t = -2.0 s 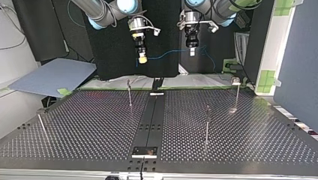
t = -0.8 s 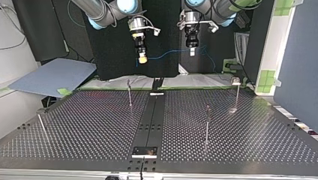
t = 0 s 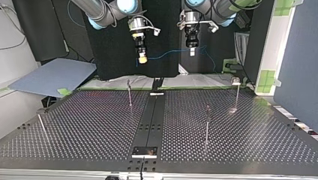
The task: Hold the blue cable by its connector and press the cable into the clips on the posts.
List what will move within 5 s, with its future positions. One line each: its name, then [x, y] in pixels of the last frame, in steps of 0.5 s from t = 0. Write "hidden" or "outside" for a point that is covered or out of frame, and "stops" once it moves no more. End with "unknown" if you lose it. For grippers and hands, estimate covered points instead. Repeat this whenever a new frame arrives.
blue cable: [183, 51] [183, 51] [183, 51] [183, 51] [183, 51] [183, 49] [184, 47] [184, 47] [186, 47] [188, 48] [190, 50]
robot's left gripper: [192, 55] [192, 55] [192, 55] [192, 55] [192, 55] [193, 52] [193, 50] [193, 50] [196, 52] [199, 55] [201, 56]
robot's right gripper: [143, 59] [143, 59] [143, 59] [143, 59] [143, 59] [144, 57] [145, 54] [145, 54] [144, 57] [147, 59] [148, 64]

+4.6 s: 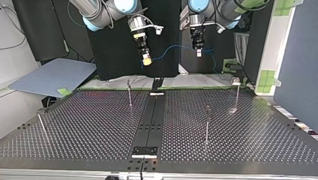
blue cable: [188, 48] [191, 51] [194, 54] [196, 57] [198, 61] [200, 68] [202, 75] [202, 82] [203, 90] [204, 94] [206, 98]
robot's left gripper: [199, 56] [202, 56] [205, 61] [210, 65] [211, 73] [216, 80] [219, 87] [222, 92] [220, 98] [219, 100] [221, 107]
robot's right gripper: [148, 60] [149, 64] [156, 67] [156, 69] [157, 70] [160, 77] [161, 82] [159, 88] [158, 94] [157, 100] [163, 104]

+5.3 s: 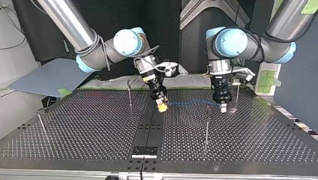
blue cable: [207, 102] [207, 105] [208, 106] [209, 106] [208, 112] [208, 115] stops
robot's left gripper: [224, 111] [224, 116] [225, 120] [228, 128] [228, 133] [229, 134] [232, 135] [228, 137] [230, 133] [221, 118] [222, 110]
robot's right gripper: [164, 105] [162, 110] [164, 112] [163, 117] [161, 122] [157, 126] [157, 125] [158, 125] [159, 124] stops

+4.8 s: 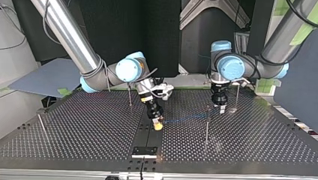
robot's left gripper: [220, 109] [226, 112] [223, 106] [216, 103] [214, 101] [212, 101] [211, 99] [205, 91] [200, 96] [187, 99] [188, 108]
robot's right gripper: [160, 123] [160, 123] [161, 122] [162, 121] [162, 121] [162, 121] [158, 121] [151, 122] stops

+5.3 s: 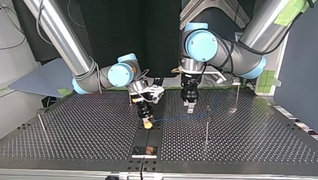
robot's left gripper: [188, 108] [192, 113] [191, 120] [194, 126] [195, 128] [195, 128] [196, 128] [196, 128] [196, 127] stops

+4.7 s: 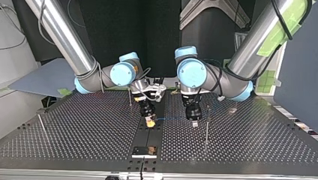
blue cable: [202, 114] [200, 114] [198, 113] [195, 111] [193, 109] [190, 106] [188, 103] [186, 100] [184, 97] [184, 95] [184, 93]
robot's left gripper: [195, 125] [192, 128] [183, 122] [175, 115] [166, 108] [161, 101] [154, 94] [146, 86] [143, 85] [146, 79] [146, 78]
robot's right gripper: [152, 120] [147, 116] [139, 109] [137, 99] [135, 94] [127, 90] [124, 83] [120, 78] [118, 75] stops

